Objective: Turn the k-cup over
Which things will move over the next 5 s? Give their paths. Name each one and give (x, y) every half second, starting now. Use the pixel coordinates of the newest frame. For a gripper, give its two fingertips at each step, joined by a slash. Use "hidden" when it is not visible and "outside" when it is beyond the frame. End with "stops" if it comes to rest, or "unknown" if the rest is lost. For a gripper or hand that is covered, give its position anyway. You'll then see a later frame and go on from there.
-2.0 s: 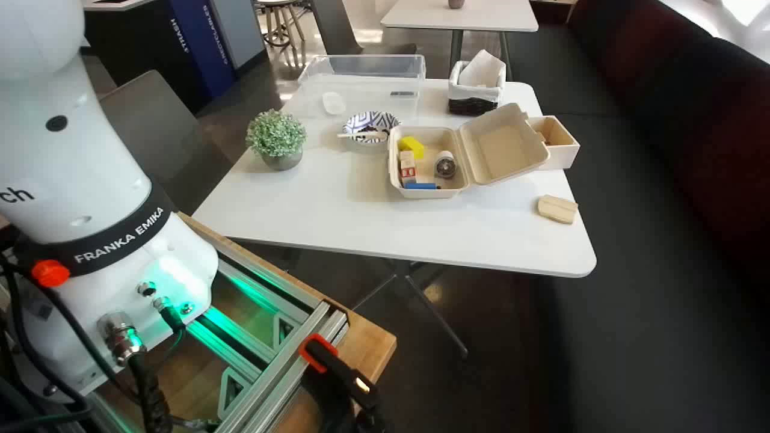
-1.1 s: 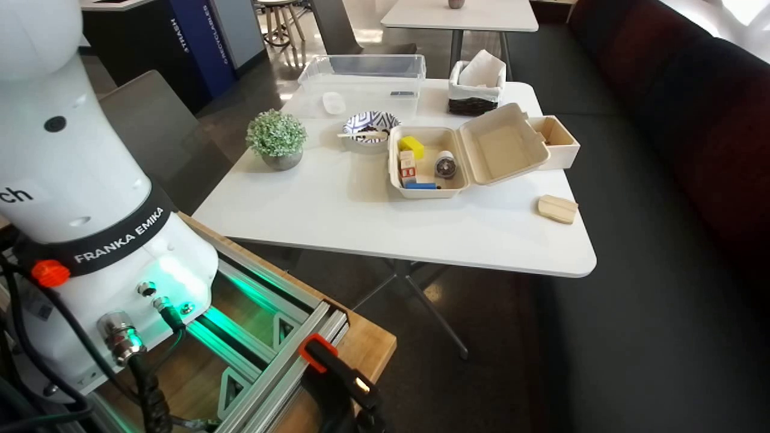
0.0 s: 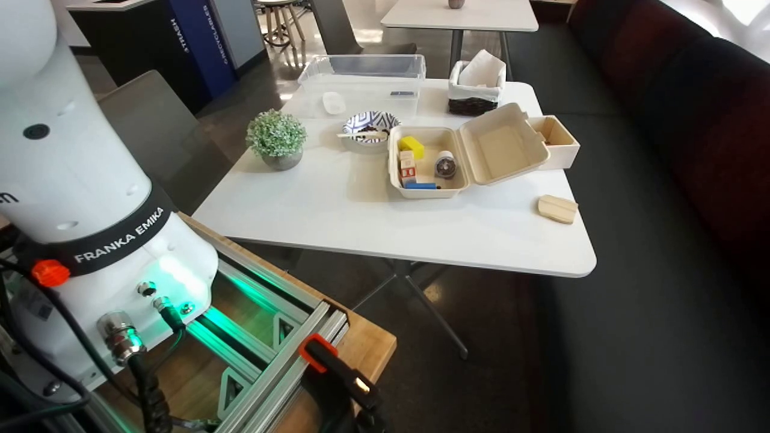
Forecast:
gripper: outside (359, 57)/(360, 28) (359, 56)/(360, 27) (385, 65)/(388, 39) (424, 89)/(427, 70) (438, 104)/(438, 88) (440, 129)/(439, 115) (443, 134)/(441, 121) (447, 139)/(445, 129) (450, 144)/(445, 135) (452, 153)/(445, 146)

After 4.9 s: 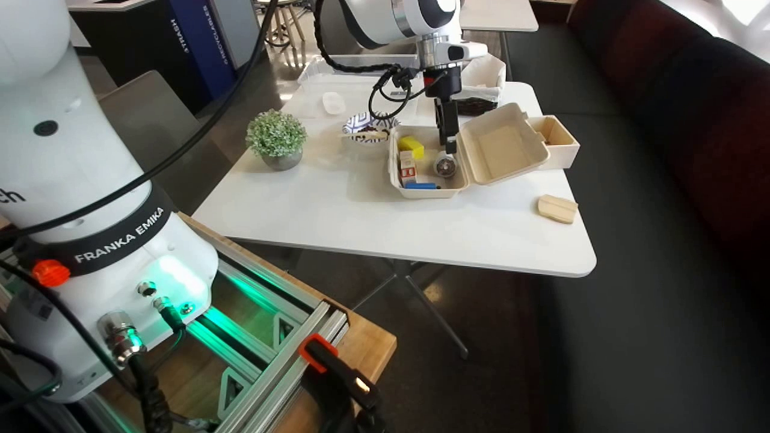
gripper: (452, 152)/(445, 145) (453, 159)/(445, 153) (454, 161)/(444, 156) (454, 161)/(444, 156) (453, 163)/(442, 158) (452, 163)/(442, 158) (452, 164)/(441, 158) (451, 164)/(441, 159) (445, 163)/(436, 156) stops

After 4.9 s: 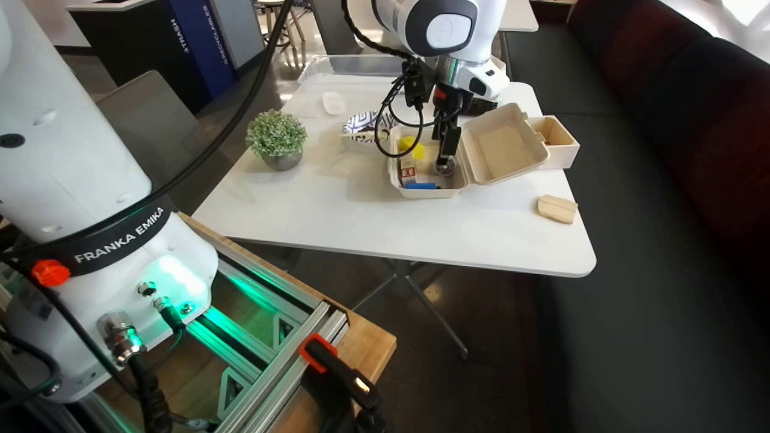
gripper: (441, 163)/(435, 140) (440, 165)/(433, 137) (438, 172)/(433, 143) (442, 176)/(439, 147) (444, 176)/(441, 147) (444, 176)/(441, 146) (446, 176)/(443, 150) (446, 174)/(443, 151) (446, 179)/(441, 147) stops

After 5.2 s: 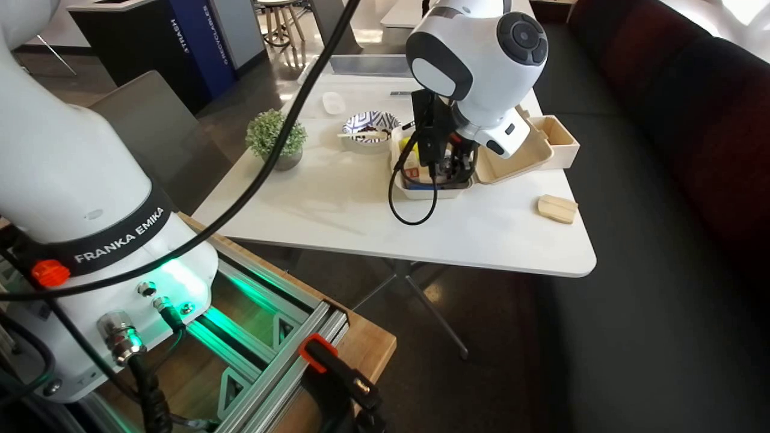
white k-cup with dark lid: (448, 165) (449, 165) (449, 164) (449, 162) (451, 159) (454, 155) (454, 152) (456, 148) (461, 141) (461, 132) (444, 110)
gripper: (450, 177)/(445, 144) (445, 179)/(440, 148) (445, 178)/(439, 151) (446, 172)/(441, 151) (447, 166)/(443, 151) (449, 156)/(448, 151) (449, 153)/(448, 151) (445, 152)/(445, 150) (441, 156)/(441, 155) (458, 116)/(457, 116) (439, 93)/(438, 93)

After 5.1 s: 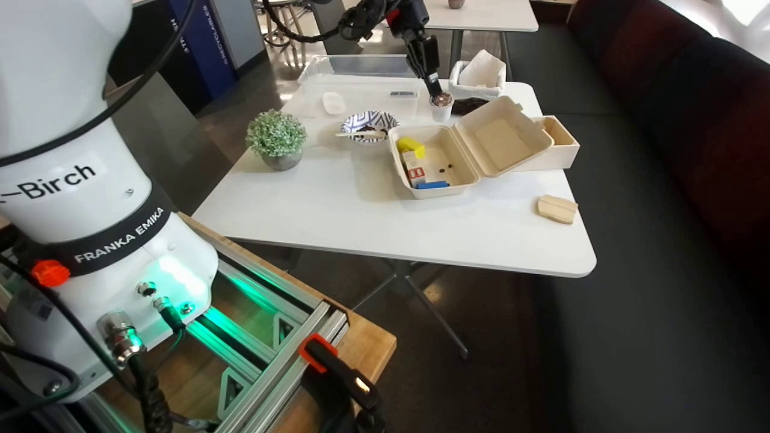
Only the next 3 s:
white k-cup with dark lid: (442, 107) (434, 133) (436, 139) (439, 143) stops
gripper: (436, 95)/(435, 95) (430, 121)/(429, 122) (443, 129)/(442, 129) (441, 134)/(440, 134) (442, 131)/(434, 134) (445, 111)/(431, 114) (448, 90)/(433, 83)

